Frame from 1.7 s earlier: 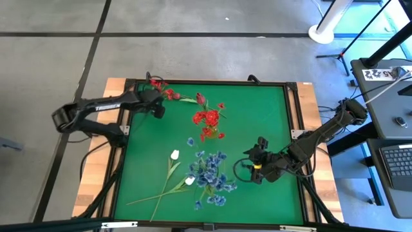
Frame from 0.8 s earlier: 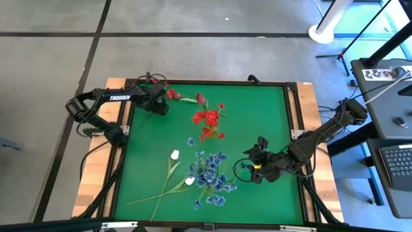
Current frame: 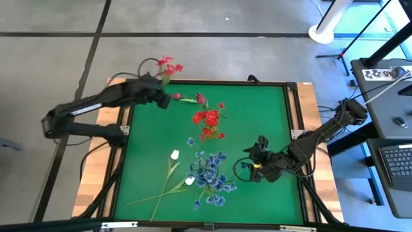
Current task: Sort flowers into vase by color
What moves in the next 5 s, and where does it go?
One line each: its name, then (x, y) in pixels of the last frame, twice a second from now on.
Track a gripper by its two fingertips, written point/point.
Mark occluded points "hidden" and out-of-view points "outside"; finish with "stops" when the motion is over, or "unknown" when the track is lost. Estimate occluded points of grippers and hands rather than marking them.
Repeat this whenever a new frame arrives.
red flower bunch: (166, 75) (169, 84) (181, 86) (201, 85) (194, 80) (196, 77) (217, 82) (223, 86) (212, 83) (199, 85) (186, 90)
robot's left gripper: (163, 93)/(163, 93) (174, 104)/(174, 105) (189, 105)/(189, 105) (210, 102)/(210, 102) (202, 96)/(202, 96) (206, 90)/(206, 90) (217, 102)/(217, 102) (222, 105)/(222, 105) (218, 99)/(218, 99) (200, 115)/(200, 115) (194, 119)/(194, 119)
robot's right gripper: (241, 162)/(243, 151) (241, 150)/(246, 140) (241, 159)/(244, 149) (239, 165)/(241, 154) stops

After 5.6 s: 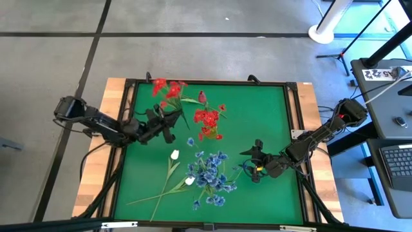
red flower bunch: (171, 95) (184, 96) (197, 97) (208, 98) (208, 101) (207, 103) (205, 104) stops
robot's left gripper: (182, 111)/(182, 111) (197, 105)/(197, 105) (209, 106)/(209, 106) (212, 113)/(212, 113) (212, 114)/(212, 114) (209, 116)/(211, 121) (194, 117)/(199, 127) (173, 140)/(175, 149) (156, 178)/(156, 187) (155, 191)/(154, 201) (153, 192)/(153, 202)

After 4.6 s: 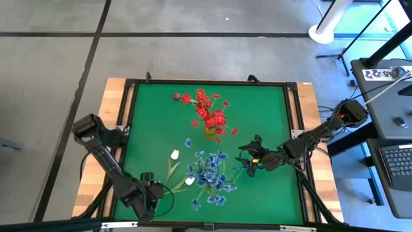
white tulip: (171, 191) (171, 191) (169, 186) (173, 164) (151, 146) (185, 183) (182, 194) (206, 197) (221, 185) (218, 188) (197, 205)
blue flower bunch: (210, 176) (210, 176) (210, 176) (210, 176) (210, 177) (210, 177) (210, 177) (210, 174) (207, 168) (205, 166) (201, 165)
robot's left gripper: (154, 191)/(154, 202) (153, 192)/(153, 202) (152, 193)/(152, 193) (161, 174)/(161, 174) (160, 167)/(160, 167) (176, 195)/(176, 195) (183, 200)/(183, 200) (205, 200)/(205, 200) (217, 187)/(217, 187) (215, 184)/(215, 185) (211, 188)/(211, 193)

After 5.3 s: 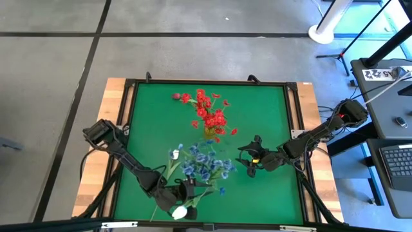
white tulip: (192, 203) (194, 206) (194, 202) (189, 204) (189, 199) (192, 196) (200, 196) (207, 198) (211, 199) stops
blue flower bunch: (203, 166) (211, 169) (213, 173) (195, 173) (200, 170) (207, 169) (217, 172) stops
robot's left gripper: (211, 187)/(212, 192) (211, 188)/(211, 193) (210, 185)/(211, 192) (200, 184)/(201, 193) (206, 182)/(207, 191) (209, 181)/(210, 190) (209, 181)/(210, 190) (205, 181)/(206, 190) (178, 167)/(180, 175) (167, 155)/(171, 161) (171, 153)/(173, 159)
robot's right gripper: (235, 159)/(238, 149) (233, 166)/(234, 156) (233, 168)/(233, 158) (234, 168)/(234, 158) (233, 167)/(233, 157) (231, 176)/(230, 165) (224, 184)/(225, 173) (223, 187)/(224, 176) (237, 168)/(240, 157) (250, 141)/(255, 132) (244, 117)/(248, 109)

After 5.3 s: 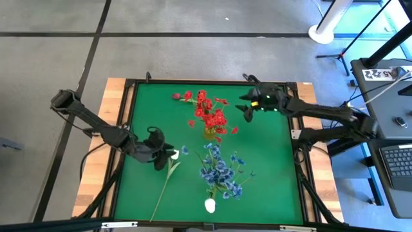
dark red tulip: (194, 102) (194, 102) (194, 102) (194, 104) (222, 95) (227, 72) (222, 63) (210, 78) (199, 88) stops
robot's left gripper: (174, 148)/(176, 153) (175, 144)/(178, 149) (176, 144)/(178, 148) (176, 144)/(178, 149) (176, 147)/(178, 151) (176, 146)/(178, 151) (176, 128)/(178, 135) (180, 103)/(182, 111) (204, 88)/(208, 100) (208, 84)/(212, 96) (209, 90)/(210, 91)
robot's right gripper: (236, 106)/(240, 98) (226, 113)/(229, 106) (221, 117)/(224, 110) (226, 117)/(227, 115) (233, 112)/(233, 112) (248, 92)/(248, 92) (258, 90)/(258, 90) (242, 106)/(242, 106) (235, 112)/(235, 112) stops

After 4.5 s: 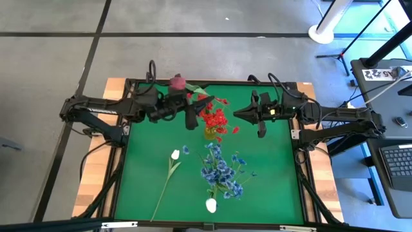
dark red tulip: (196, 91) (196, 88) (182, 92) (155, 99) (170, 106) (172, 105) (180, 106) (188, 109) (190, 111) (190, 113) (191, 115)
robot's left gripper: (208, 85)/(213, 97) (209, 90)/(210, 91) (198, 93)/(198, 93) (169, 105)/(169, 105) (178, 109)/(178, 109) (183, 111)/(183, 111) (192, 112)/(192, 112) (197, 113)/(197, 113) stops
robot's right gripper: (234, 114)/(234, 114) (234, 114)/(234, 114) (247, 119)/(246, 111) (260, 112)/(262, 105) (253, 118)/(256, 111) (252, 117)/(255, 111) (250, 118)/(253, 112) stops

